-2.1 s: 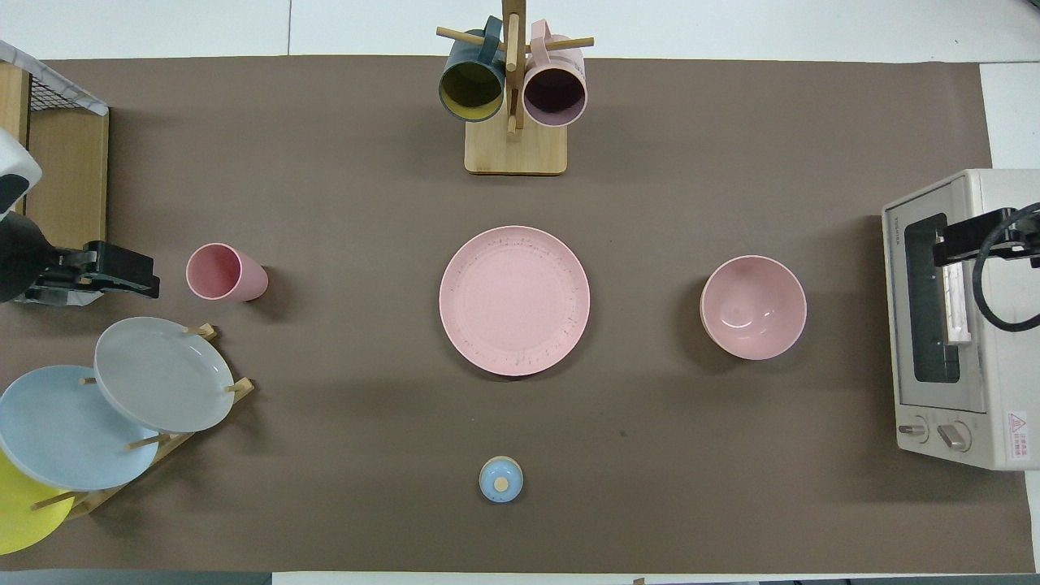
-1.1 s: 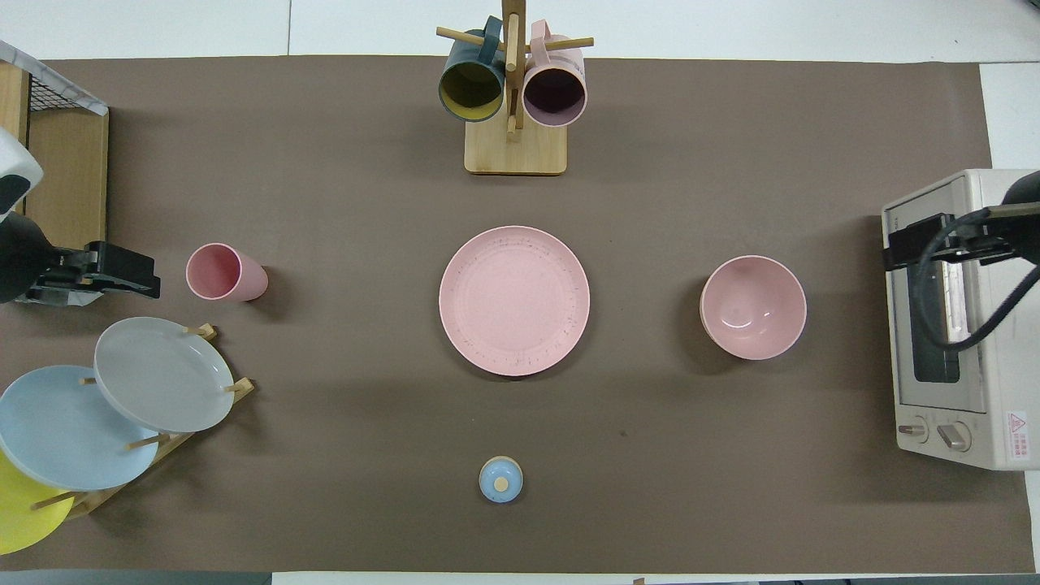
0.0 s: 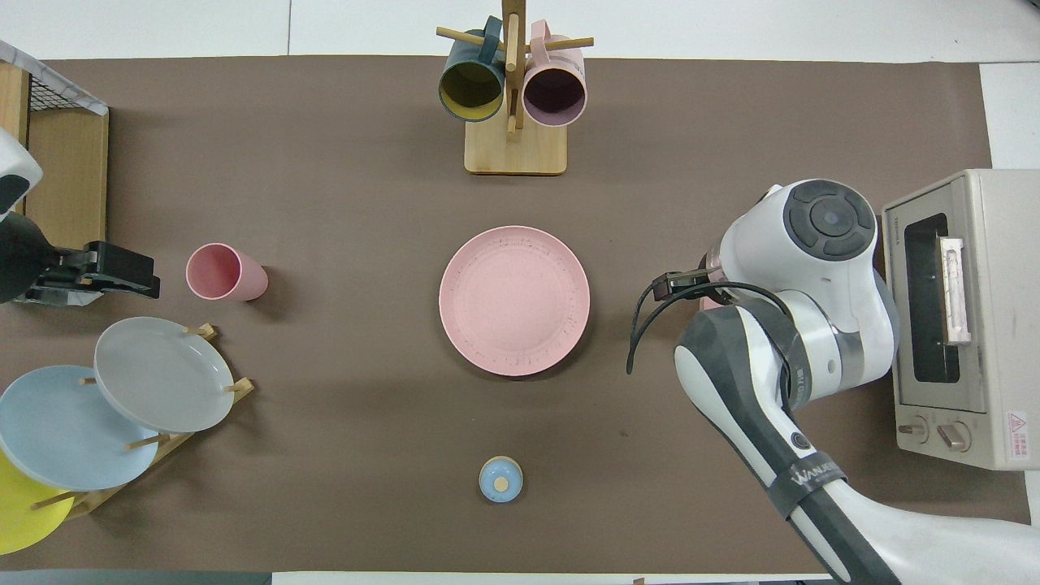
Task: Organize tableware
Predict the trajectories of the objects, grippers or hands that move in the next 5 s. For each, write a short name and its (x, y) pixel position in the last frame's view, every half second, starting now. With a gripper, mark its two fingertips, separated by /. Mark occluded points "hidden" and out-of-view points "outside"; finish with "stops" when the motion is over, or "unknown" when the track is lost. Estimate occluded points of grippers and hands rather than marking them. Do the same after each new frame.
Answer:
pink bowl: (752, 307) (752, 307) (752, 307) (695, 311) (600, 316) (512, 321) (509, 310) (513, 303) (518, 300) (524, 298) (526, 297)
robot's left gripper: (149, 286)/(62, 294) (149, 286)/(61, 294) (148, 286)/(61, 294) (148, 286)/(61, 294) (147, 285)/(59, 293) (146, 274)/(59, 282) (230, 257)/(163, 264) (258, 258)/(196, 266) (265, 267)/(207, 275) (254, 276)/(232, 279) (240, 267)/(237, 267)
robot's right gripper: (730, 287)/(669, 294) (722, 311)/(676, 316) (708, 320)/(695, 322) (697, 313)/(693, 314) (571, 302)/(567, 303) (465, 329)/(462, 329) (462, 316)/(459, 316) (470, 311)/(467, 312) (489, 299)/(462, 302) (560, 265)/(515, 265) (761, 239)/(682, 246)

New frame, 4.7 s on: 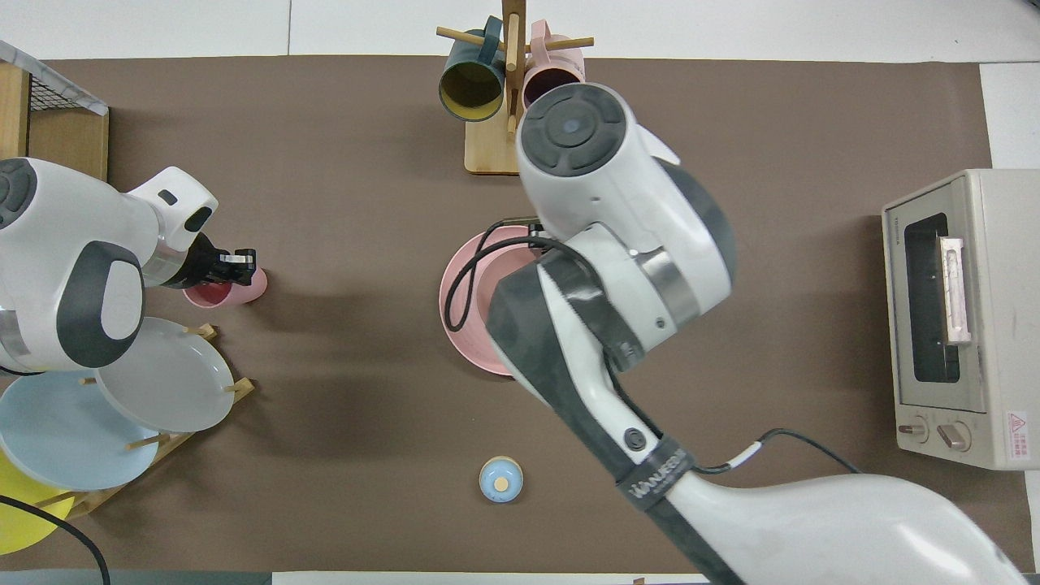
pink cup: (224, 280) (228, 262) hidden hidden hidden hidden hidden hidden (526, 291) stops
robot's left gripper: (244, 275)/(240, 276) (263, 254)/(259, 254) (460, 285)/(456, 287) (541, 284)/(537, 285) (556, 284)/(553, 286) (549, 284)/(546, 286) (545, 286)/(542, 287) (553, 279)/(532, 289) (564, 264)/(507, 292) (413, 212)/(341, 242) (208, 216)/(130, 231)
robot's right gripper: (627, 255)/(569, 257) (846, 238)/(760, 248) (966, 276)/(876, 285) (1018, 284)/(933, 281) outside/(952, 274) outside/(957, 276) (1038, 275)/(948, 276) (1038, 272)/(948, 275) (1036, 270)/(945, 273) stops

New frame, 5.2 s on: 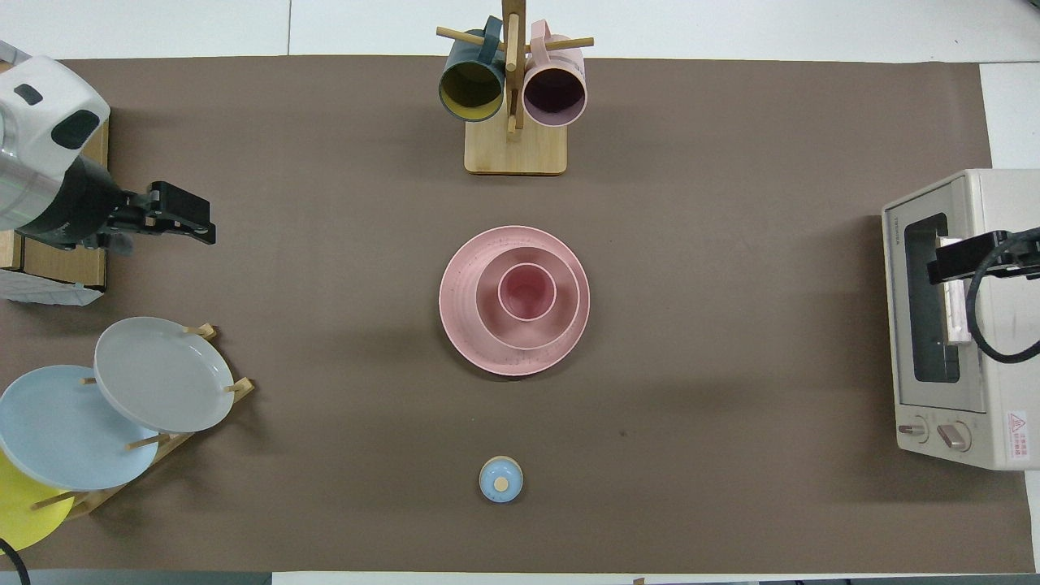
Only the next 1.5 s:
robot's left gripper: (206, 232)/(128, 244) (185, 255)/(100, 261) (169, 273)/(82, 281) (165, 272)/(79, 280)

